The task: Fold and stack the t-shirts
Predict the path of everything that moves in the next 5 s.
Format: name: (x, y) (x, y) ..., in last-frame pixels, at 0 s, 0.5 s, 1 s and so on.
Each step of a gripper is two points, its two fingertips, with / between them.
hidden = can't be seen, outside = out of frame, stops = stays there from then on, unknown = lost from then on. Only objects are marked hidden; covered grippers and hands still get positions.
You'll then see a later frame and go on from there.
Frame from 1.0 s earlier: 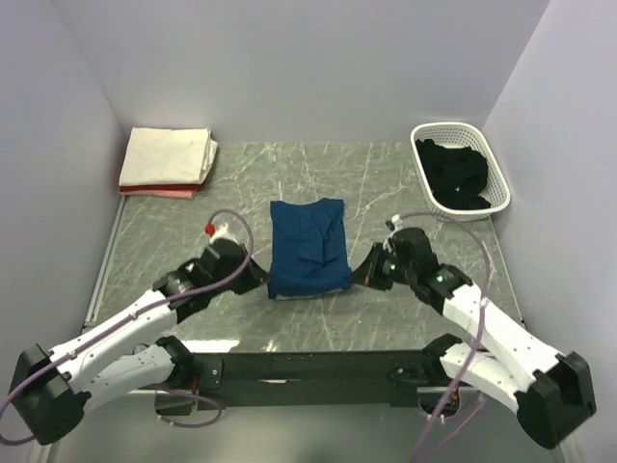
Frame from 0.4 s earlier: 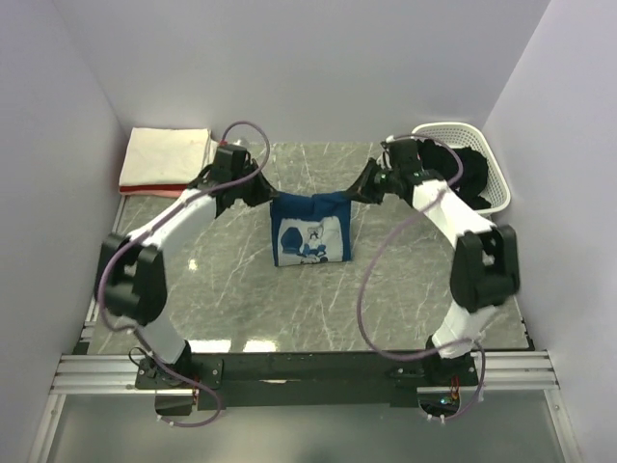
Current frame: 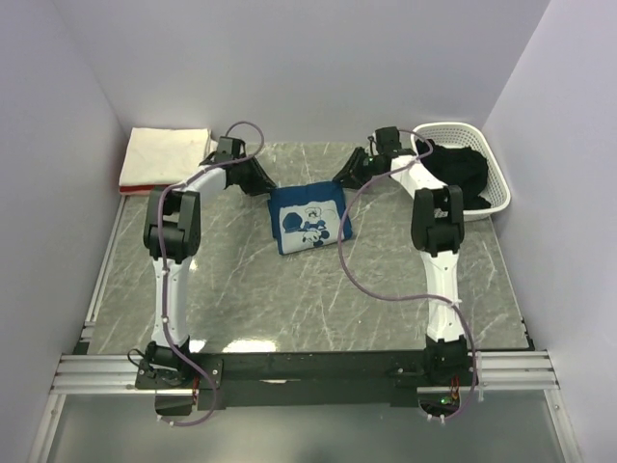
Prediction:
blue t-shirt with cartoon print: (309, 217) (309, 217) (309, 217) (311, 218) (312, 224) (313, 226) (313, 226) (314, 226) (317, 225) (267, 202) (232, 167)
robot's left gripper: (269, 190)/(275, 186) (261, 200)/(270, 192) (280, 228)/(289, 222) (283, 227)/(283, 227) (281, 237)/(281, 237) (262, 226)/(272, 218) (268, 235)/(282, 222) (271, 232)/(287, 222) (292, 224)/(292, 224) (242, 195)/(242, 195) (213, 151)/(213, 151)
robot's right gripper: (334, 180)/(339, 185) (347, 192)/(356, 199) (342, 236)/(349, 238) (348, 242)/(349, 242) (352, 246)/(353, 247) (356, 237)/(364, 240) (310, 238)/(316, 238) (311, 245)/(317, 246) (317, 225)/(323, 226) (338, 225)/(342, 226) (346, 243)/(353, 243)

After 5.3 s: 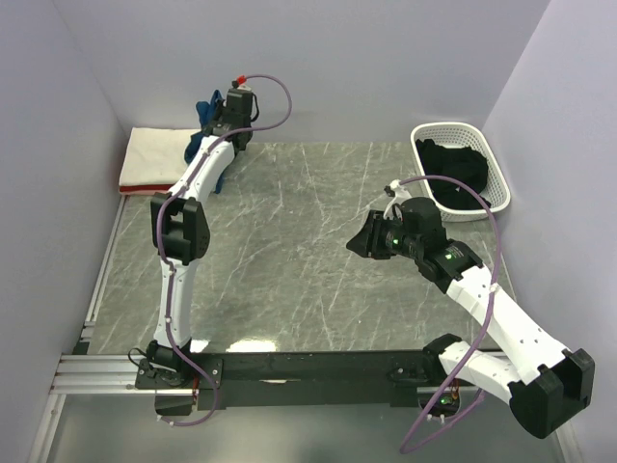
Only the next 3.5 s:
blue t-shirt with cartoon print: (208, 143) (203, 134) (193, 128) (180, 141) (170, 153) stops
robot's left gripper: (207, 129)/(207, 129) (203, 118)/(203, 118) (190, 103)/(190, 103) (172, 115)/(172, 115) (133, 154)/(163, 150) (140, 125)/(169, 110) (264, 209)/(292, 200) (291, 260)/(321, 258)
robot's right gripper: (348, 244)/(355, 244) (346, 246)/(353, 246) (346, 246)/(353, 246) (343, 248)/(351, 249) (335, 249)/(351, 251) (335, 243)/(356, 245) (347, 233)/(372, 236) (362, 241)/(389, 245)

